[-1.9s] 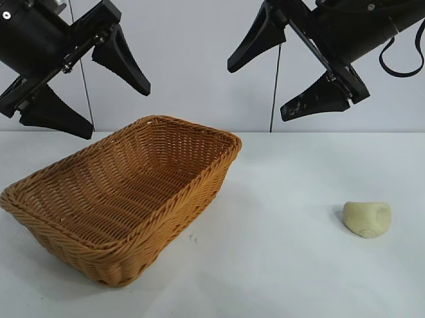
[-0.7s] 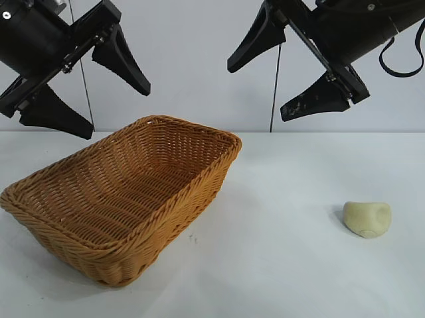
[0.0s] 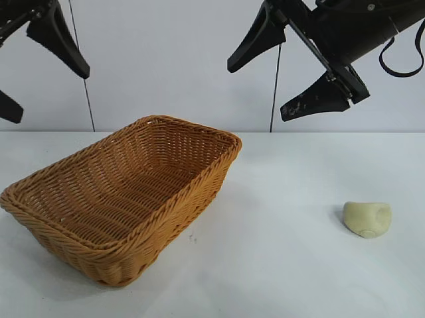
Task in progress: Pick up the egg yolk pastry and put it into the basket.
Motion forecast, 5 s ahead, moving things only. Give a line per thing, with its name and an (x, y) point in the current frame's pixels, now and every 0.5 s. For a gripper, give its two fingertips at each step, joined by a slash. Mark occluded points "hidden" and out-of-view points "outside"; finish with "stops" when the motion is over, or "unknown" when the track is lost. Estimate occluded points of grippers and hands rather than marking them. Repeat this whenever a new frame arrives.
wicker basket: (124, 197) (124, 197) (124, 197) (124, 197) (129, 199) (139, 201) (137, 183) (146, 157) (178, 178) (196, 188) (195, 199)
left gripper: (87, 76)/(19, 120) (64, 108)/(0, 144) (68, 144)/(0, 177) (73, 180)/(0, 210) (69, 206)/(16, 233) (61, 226)/(40, 251) (50, 205)/(40, 223) (57, 176)/(37, 177) (91, 180)/(74, 174) (109, 190)/(92, 184) (110, 200)/(93, 194)

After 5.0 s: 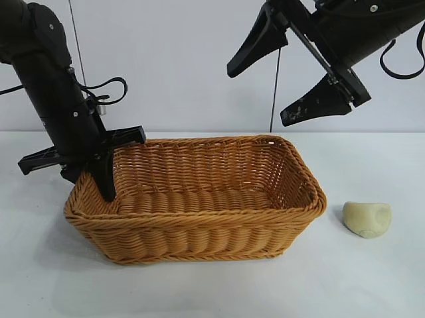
left gripper: (110, 200)/(93, 194) (102, 165)/(67, 162) (93, 130)/(41, 129) (43, 108)/(6, 110) outside outside outside outside outside outside outside
right gripper: (230, 75)/(283, 123) (230, 75)/(283, 123) (230, 75)/(283, 123) (230, 75)/(283, 123) (230, 75)/(283, 123) (230, 75)/(284, 123) (230, 76)/(284, 123) (237, 83)/(291, 126) (312, 111)/(380, 119) (336, 145)/(405, 153) (343, 183)/(410, 192)

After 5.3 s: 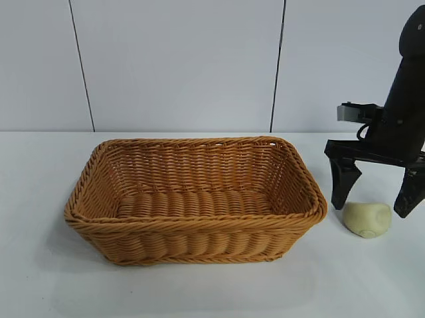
pale yellow egg yolk pastry: (367, 219) (367, 217) (367, 166) (346, 108) (279, 144) (211, 179) (192, 194) (191, 199) (191, 204) stops
right gripper: (337, 208)/(400, 216) (356, 210)/(388, 211) (364, 163)/(385, 156) (344, 106)/(364, 98) (277, 142)/(294, 134) (210, 179)/(224, 170) (212, 169)/(239, 160) (241, 142)/(288, 133) (281, 117)/(345, 109) (346, 109)/(409, 106) (395, 126)/(424, 124)

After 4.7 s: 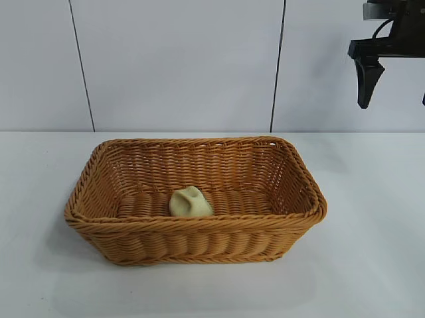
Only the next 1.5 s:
right gripper: (363, 108)/(424, 105) (417, 139)/(424, 136) outside outside

